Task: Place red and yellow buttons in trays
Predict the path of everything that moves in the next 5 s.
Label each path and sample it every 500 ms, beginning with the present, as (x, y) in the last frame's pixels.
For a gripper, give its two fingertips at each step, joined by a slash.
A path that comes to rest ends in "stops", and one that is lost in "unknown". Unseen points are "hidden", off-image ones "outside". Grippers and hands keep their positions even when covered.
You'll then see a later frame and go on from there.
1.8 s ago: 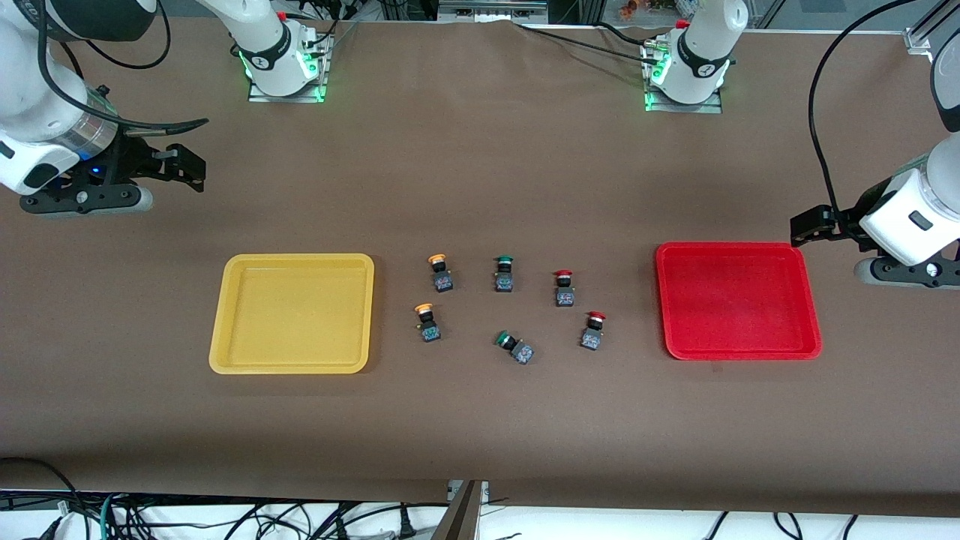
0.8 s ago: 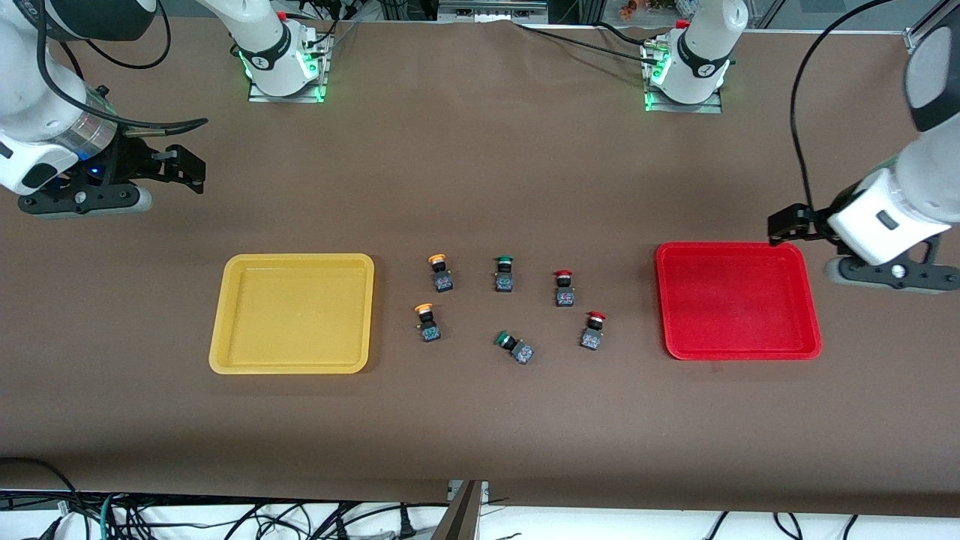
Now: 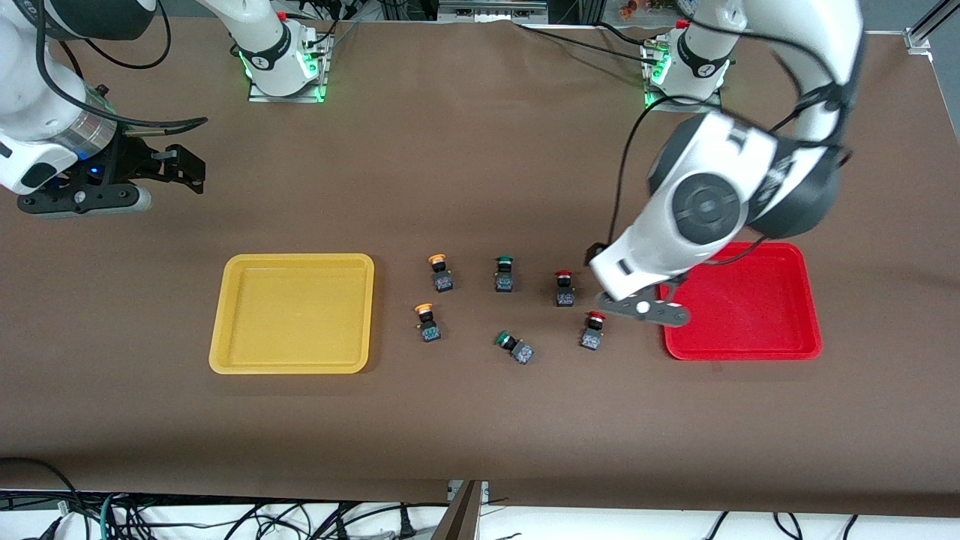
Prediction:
red button: (564, 288) hidden hidden hidden hidden (619, 294) (693, 303) (757, 296) (768, 295) hidden (766, 295)
robot's left gripper: (598, 268)/(648, 279) (550, 297)/(592, 304) (546, 291)/(586, 299) (545, 291)/(584, 295) (554, 293)/(573, 294) (592, 301)/(610, 302) (688, 307)/(706, 311) (756, 296)/(771, 300) (757, 294)/(781, 302) (668, 311)/(704, 329) (583, 327)/(619, 348)
robot's right gripper: (138, 194)/(199, 190) (138, 194)/(198, 190) (140, 194)/(200, 190) (140, 194)/(200, 190) (140, 194)/(200, 190) (140, 194)/(200, 190) (140, 195)/(200, 190) (140, 195)/(200, 190) (140, 195)/(200, 190) (143, 198)/(203, 193) (178, 225)/(233, 220)

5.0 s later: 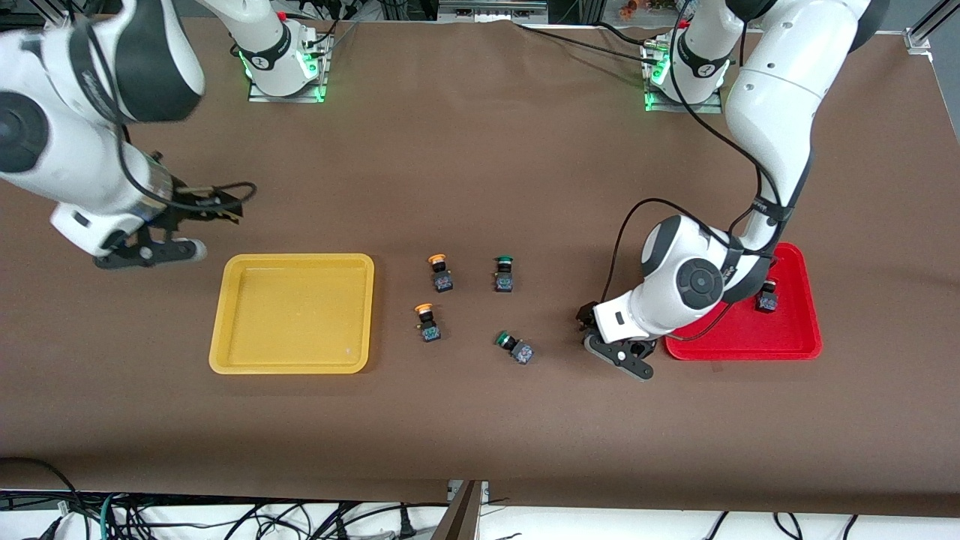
yellow button: (427, 322) (427, 322) (427, 322) (426, 322) (425, 321) (379, 327) (306, 333) (270, 332) (268, 325) hidden hidden
robot's left gripper: (583, 327)/(619, 348) (580, 330)/(614, 353) (588, 332)/(604, 343) (663, 310)/(681, 319) (680, 281)/(697, 287) (688, 281)/(711, 291) (704, 292)/(747, 307) (726, 292)/(777, 310) (749, 235)/(809, 242) (804, 187)/(864, 185) (787, 180)/(845, 179)
robot's right gripper: (178, 225)/(233, 220) (274, 286)/(321, 271) (403, 310)/(442, 300) (413, 328)/(449, 320) (415, 331)/(433, 327) (369, 333)/(388, 328) (301, 341)/(319, 332) (242, 348)/(260, 338) (262, 332)/(279, 323) (274, 321)/(309, 308) (382, 283)/(421, 280)

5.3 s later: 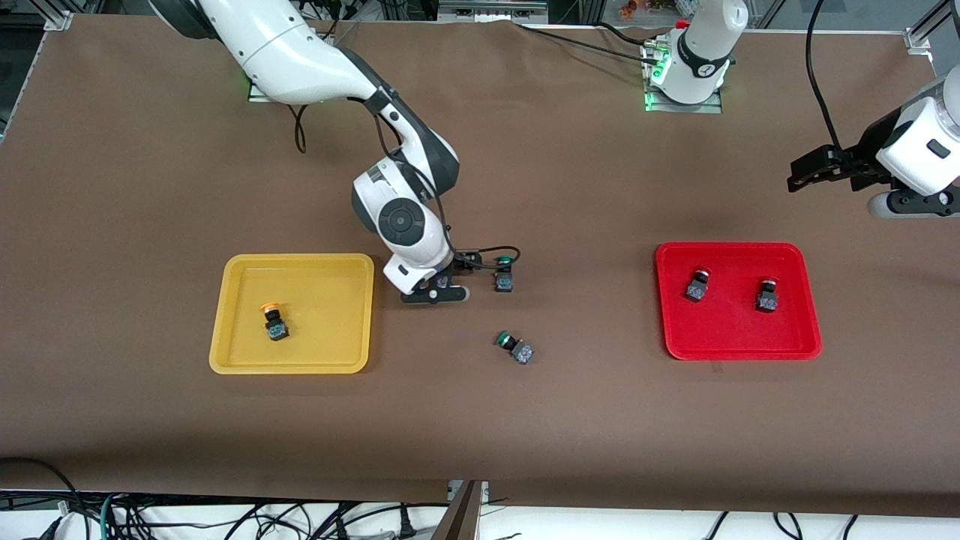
yellow button: (274, 321) (274, 321) (274, 321) (274, 321) (246, 327) hidden hidden hidden hidden hidden (237, 328)
yellow button: hidden hidden hidden (387, 305) hidden hidden (285, 315) stops
yellow tray: (293, 314) (293, 314) (293, 314) (293, 314) (257, 320) (245, 322) stops
robot's right gripper: (433, 270)/(470, 268) (425, 275)/(462, 273) (438, 273)/(456, 273) (387, 298)/(404, 296) (326, 307)/(344, 303) (299, 308)/(316, 303) (268, 315)/(296, 307) (274, 319)/(314, 309) (278, 319)/(318, 309) (264, 300)/(309, 291) (209, 237)/(263, 226)

